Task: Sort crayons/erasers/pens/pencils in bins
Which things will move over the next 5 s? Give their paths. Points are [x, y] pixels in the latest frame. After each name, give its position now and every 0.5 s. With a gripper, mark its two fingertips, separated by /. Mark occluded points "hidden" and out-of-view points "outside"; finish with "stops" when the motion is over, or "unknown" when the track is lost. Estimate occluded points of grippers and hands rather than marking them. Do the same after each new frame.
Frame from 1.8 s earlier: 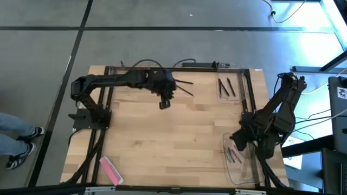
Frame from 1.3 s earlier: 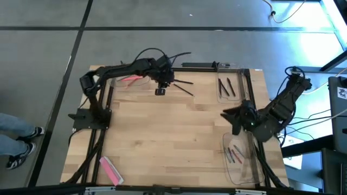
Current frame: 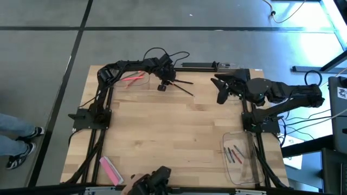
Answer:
dark pencil: [182, 89] [183, 86] [183, 85] [183, 86] [183, 86] [183, 87] [182, 82] [175, 70] [153, 65] [136, 67] [134, 74]
robot's left gripper: [173, 83]/[173, 85] [173, 83]/[172, 85] [173, 81]/[172, 83] [172, 82]/[171, 84] [172, 83]/[171, 84] [171, 84]/[171, 84] [170, 82]/[170, 82] [163, 70]/[163, 70] [141, 66]/[141, 66] [122, 73]/[122, 73] [124, 84]/[124, 84]
robot's right gripper: [211, 79]/[215, 75] [211, 78]/[215, 74] [211, 78]/[215, 74] [211, 77]/[215, 74] [211, 77]/[215, 73] [211, 77]/[215, 73] [211, 77]/[215, 73] [210, 79]/[213, 75] [208, 83]/[210, 79] [202, 87]/[204, 83] [201, 89]/[203, 85]

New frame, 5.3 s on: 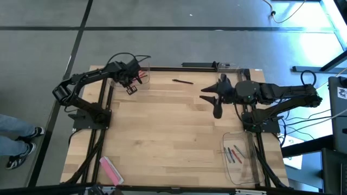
black pen: [183, 82] [183, 82] [183, 82] [183, 82] [183, 82] [183, 82] [183, 82] [183, 82] [183, 82] [182, 79] [188, 70]
robot's left gripper: [127, 83]/[127, 83] [125, 79]/[127, 81] [130, 77]/[131, 79] [135, 76]/[137, 78] [138, 78]/[140, 80] [141, 77]/[143, 79] stops
robot's right gripper: [200, 96]/[201, 91] [200, 98]/[201, 92] [196, 93]/[197, 87] [191, 83]/[192, 79] [189, 82]/[190, 79] [189, 85]/[189, 82] [190, 85]/[190, 82] [190, 84]/[190, 83] [190, 84]/[190, 83] [189, 82]/[190, 81] [193, 73]/[193, 72]

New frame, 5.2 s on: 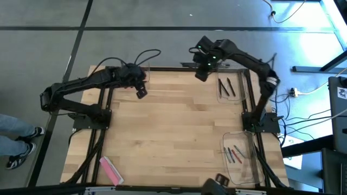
black pen: [191, 66] [213, 75] [226, 83] [227, 86] stops
robot's left gripper: [145, 79]/[146, 82] [150, 78]/[151, 80] [159, 76]/[159, 78] [158, 77]/[159, 79] [157, 78]/[157, 79] [143, 80]/[143, 80] [134, 83]/[134, 83] [132, 88]/[132, 88] [134, 92]/[134, 92] [137, 98]/[137, 98] [137, 97]/[137, 97]
robot's right gripper: [199, 73]/[199, 72] [223, 79]/[224, 78] [228, 89]/[229, 88] [229, 92]/[231, 92] [224, 90]/[228, 89] [214, 76]/[214, 76] [224, 85]/[224, 85] [235, 99]/[235, 99] [233, 103]/[233, 103] [224, 110]/[224, 110] [219, 109]/[219, 109]

